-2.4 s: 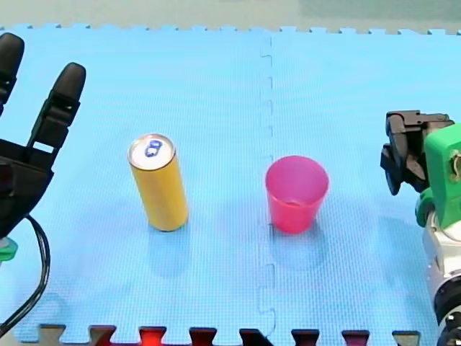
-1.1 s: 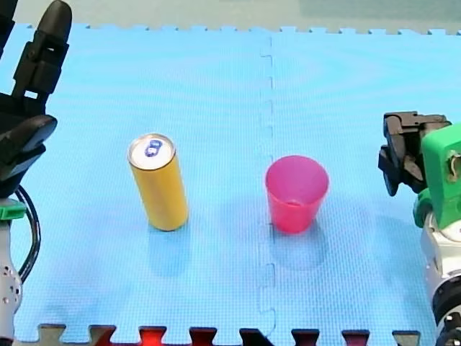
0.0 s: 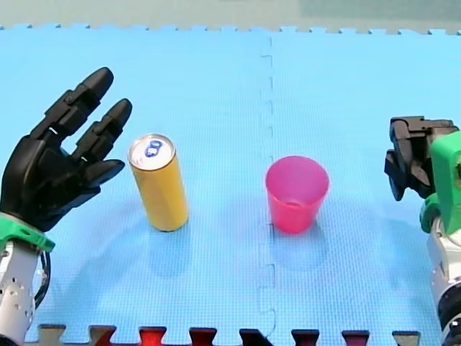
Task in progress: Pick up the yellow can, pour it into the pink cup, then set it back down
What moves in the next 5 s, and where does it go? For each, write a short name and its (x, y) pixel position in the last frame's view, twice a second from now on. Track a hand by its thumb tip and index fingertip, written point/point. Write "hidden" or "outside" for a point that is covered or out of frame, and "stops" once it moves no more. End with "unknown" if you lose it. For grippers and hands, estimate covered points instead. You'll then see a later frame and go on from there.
yellow can: (159, 182) (159, 182) (159, 182) (159, 182) (159, 182) (159, 182) (159, 182) (159, 182) (161, 182) (165, 170) (156, 172)
left robot hand: (122, 164)/(109, 70) (123, 171)/(117, 79) (120, 179)/(124, 94) (135, 186)/(137, 107) (147, 191)/(148, 117) (153, 199)/(154, 127) (158, 204)/(159, 132) (167, 203)/(164, 130) (179, 191)/(164, 123) (184, 172)/(167, 136) (176, 175)/(160, 138)
right robot hand: (398, 200)/(421, 171) (403, 200)/(426, 172) (406, 202)/(428, 173) (408, 203)/(430, 175) (410, 203)/(431, 175) (411, 203)/(433, 174) (412, 204)/(434, 175) (412, 205)/(434, 177) (410, 207)/(432, 178) stops

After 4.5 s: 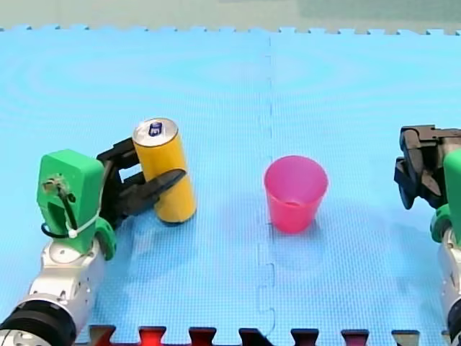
yellow can: (165, 170) (156, 172) (153, 165) (174, 125) (189, 113) (207, 106) (223, 98) (243, 97) (254, 105) (254, 105) (247, 103)
left robot hand: (184, 172)/(167, 136) (176, 175)/(160, 138) (172, 171)/(153, 132) (197, 149)/(182, 84) (215, 145)/(204, 74) (226, 140)/(224, 68) (236, 134)/(246, 60) (251, 133)/(271, 61) (256, 141)/(283, 79) (255, 140)/(282, 82) (247, 137)/(274, 80)
right robot hand: (408, 208)/(430, 180) (407, 208)/(429, 180) (404, 208)/(427, 180) (396, 206)/(418, 177) (390, 205)/(414, 177) (385, 206)/(409, 178) (382, 208)/(406, 179) (378, 208)/(401, 180) (354, 198)/(377, 169) (361, 197)/(381, 170) (370, 203)/(392, 175)

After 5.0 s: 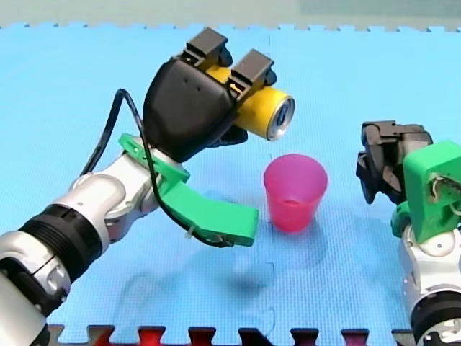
yellow can: (247, 103) (250, 105) (251, 104) (229, 92) (217, 90) (214, 102) (194, 114) (174, 124) (162, 133) (148, 141) (143, 148)
left robot hand: (246, 137)/(274, 80) (249, 139)/(277, 83) (252, 138)/(279, 81) (245, 128)/(249, 52) (241, 127)/(234, 45) (238, 134)/(225, 57) (216, 136)/(199, 71) (195, 140)/(175, 83) (183, 149)/(162, 93) (169, 156)/(147, 102) (164, 160)/(141, 111)
right robot hand: (370, 203)/(392, 174) (377, 209)/(401, 181) (368, 202)/(393, 174) (377, 207)/(399, 179) (381, 208)/(404, 180) (382, 208)/(406, 180) (386, 207)/(411, 179) (391, 206)/(415, 178) (394, 207)/(418, 179) (397, 207)/(420, 179) (405, 210)/(427, 181)

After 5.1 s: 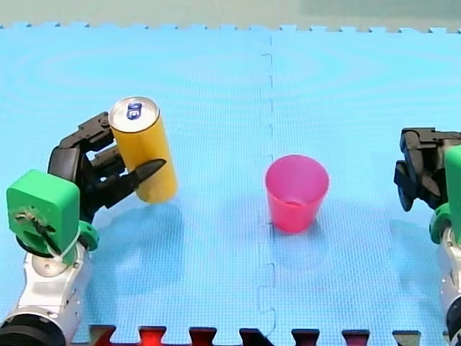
yellow can: (143, 149) (146, 158) (154, 175) (157, 177) (158, 180) (153, 185) stops
left robot hand: (165, 161)/(142, 112) (166, 166)/(144, 121) (175, 182)/(158, 137) (180, 187)/(165, 141) (181, 191)/(166, 144) (175, 197)/(156, 149) (172, 195)/(153, 147) (172, 196)/(137, 131) (172, 193)/(145, 130) (129, 194)/(124, 129) (114, 211)/(116, 141)

